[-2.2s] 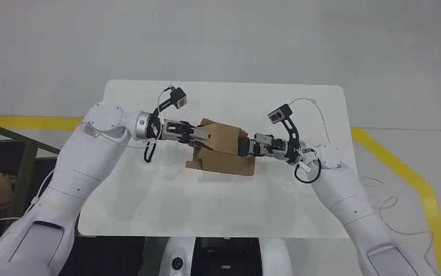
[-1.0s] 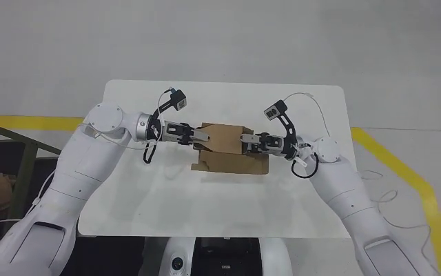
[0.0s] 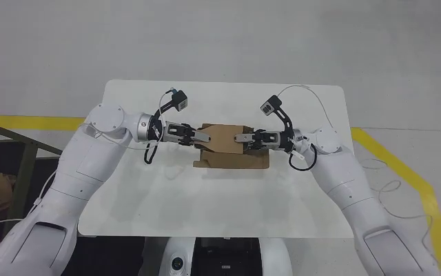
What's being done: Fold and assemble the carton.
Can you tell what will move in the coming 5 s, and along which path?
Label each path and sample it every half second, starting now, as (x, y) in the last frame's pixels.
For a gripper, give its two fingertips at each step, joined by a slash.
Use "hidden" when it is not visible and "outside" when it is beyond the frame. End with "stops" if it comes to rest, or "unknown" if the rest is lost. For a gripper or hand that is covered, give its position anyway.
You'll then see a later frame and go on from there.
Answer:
brown cardboard carton: (229, 146) (229, 147) (230, 148) (228, 150) (226, 150) (227, 147) (226, 147) (223, 151) (218, 156) (218, 154) (221, 148)
robot's left gripper: (211, 140)/(211, 140) (210, 139)/(211, 138) (202, 138)/(202, 124) (208, 135)/(205, 120) (215, 137)/(217, 126) (214, 136)/(217, 126) (207, 137)/(209, 124) (203, 133)/(205, 119) (202, 128)/(203, 114) (206, 129)/(206, 115) (200, 125)/(200, 110)
robot's right gripper: (235, 138)/(234, 139) (234, 139)/(233, 139) (232, 141)/(232, 141) (228, 142)/(228, 142) (224, 141)/(224, 142) (226, 141)/(226, 141) (228, 140)/(227, 140) (224, 145)/(224, 145) (219, 151)/(219, 151) (217, 149)/(217, 149) (225, 141)/(225, 141)

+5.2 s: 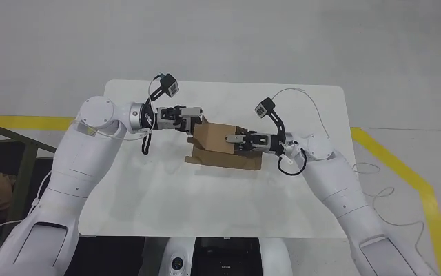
brown cardboard carton: (223, 146) (228, 134) (231, 126) (230, 123) (229, 120) (229, 119) (229, 122) (230, 133) (227, 137) (223, 142) (223, 142)
robot's left gripper: (202, 127)/(201, 111) (204, 130)/(203, 115) (207, 134)/(206, 119) (213, 137)/(213, 123) (213, 134)/(214, 121) (213, 134)/(212, 120) (210, 133)/(208, 117) (189, 121)/(185, 102) (195, 128)/(194, 109) (201, 128)/(194, 107) (204, 129)/(196, 108)
robot's right gripper: (226, 138)/(226, 138) (229, 126)/(229, 126) (234, 117)/(234, 117) (231, 114)/(231, 114) (227, 118)/(227, 118) (226, 119)/(226, 119) (228, 119)/(228, 119) (233, 131)/(233, 131) (228, 140)/(228, 141) (224, 142)/(224, 142) (221, 144)/(221, 144)

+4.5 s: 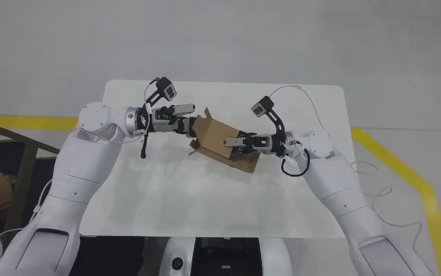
brown cardboard carton: (223, 142) (223, 142) (223, 141) (223, 141) (224, 143) (225, 144) (226, 145) (227, 151) (228, 152) stops
robot's left gripper: (201, 128)/(194, 107) (204, 129)/(196, 108) (210, 125)/(204, 105) (196, 124)/(188, 102) (195, 125)/(184, 105) (194, 125)/(184, 105) (194, 125)/(184, 105) (195, 131)/(183, 111) (204, 147)/(188, 128) (207, 150)/(190, 129) (207, 145)/(191, 124)
robot's right gripper: (224, 142)/(224, 142) (221, 144)/(221, 144) (219, 145)/(219, 145) (224, 141)/(224, 141) (227, 144)/(227, 144) (228, 144)/(228, 144) (228, 144)/(228, 144) (231, 150)/(231, 150) (228, 152)/(228, 152) (228, 153)/(228, 154) (226, 156)/(226, 156)

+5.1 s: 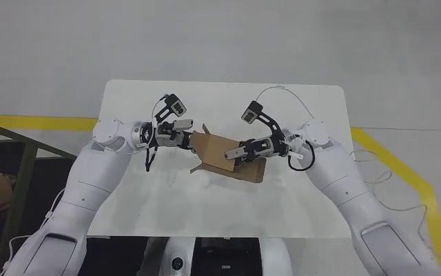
brown cardboard carton: (227, 156) (226, 155) (226, 154) (228, 152) (228, 152) (228, 153) (232, 147) (240, 141) (242, 144) stops
robot's left gripper: (207, 145)/(191, 123) (208, 143)/(191, 120) (204, 145)/(187, 124) (206, 149)/(190, 128) (208, 147)/(194, 128) (209, 147)/(195, 128) (208, 144)/(193, 124) (204, 141)/(197, 133) (204, 124)/(202, 147) (202, 119)/(205, 149) (203, 123)/(201, 158)
robot's right gripper: (225, 156)/(225, 157) (223, 157)/(223, 158) (228, 149)/(228, 149) (230, 148)/(230, 148) (227, 154)/(227, 154) (225, 154)/(225, 154) (231, 148)/(231, 148) (245, 132)/(245, 132) (243, 143)/(243, 143) stops

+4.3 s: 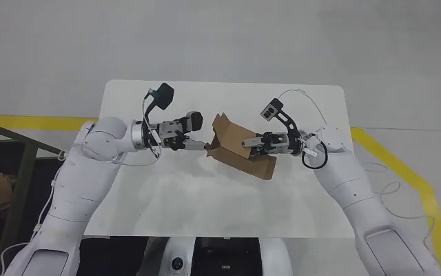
robot's left gripper: (202, 119)/(205, 149) (201, 118)/(202, 151) (210, 127)/(208, 164) (217, 132)/(216, 169) (222, 133)/(220, 174) (223, 132)/(221, 173) (225, 132)/(224, 175) (222, 131)/(220, 172) (225, 138)/(223, 169) (222, 135)/(220, 159) (220, 134)/(218, 153)

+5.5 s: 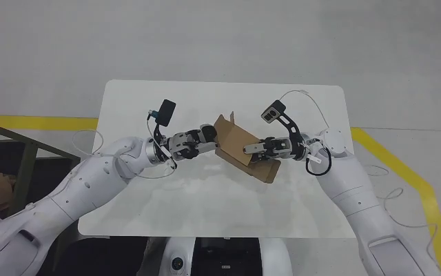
brown cardboard carton: (245, 149) (245, 150) (244, 150) (243, 150) (243, 150) (243, 150) (238, 160) (232, 173) (233, 174) (234, 170) (236, 166)
robot's left gripper: (218, 132)/(217, 146) (220, 134)/(219, 148) (216, 131)/(216, 149) (216, 132)/(217, 151) (218, 130)/(221, 149) (216, 128)/(219, 147) (201, 111)/(206, 138) (197, 106)/(205, 131) (205, 116)/(213, 140) (208, 121)/(211, 146) (213, 128)/(215, 155)
robot's right gripper: (243, 150)/(243, 151) (242, 151)/(242, 151) (242, 151)/(242, 151) (242, 150)/(242, 151) (242, 150)/(241, 150) (242, 149)/(242, 149) (238, 158)/(238, 158) (231, 176)/(230, 176) (234, 174)/(234, 174) (236, 168)/(236, 168) (237, 164)/(236, 164)

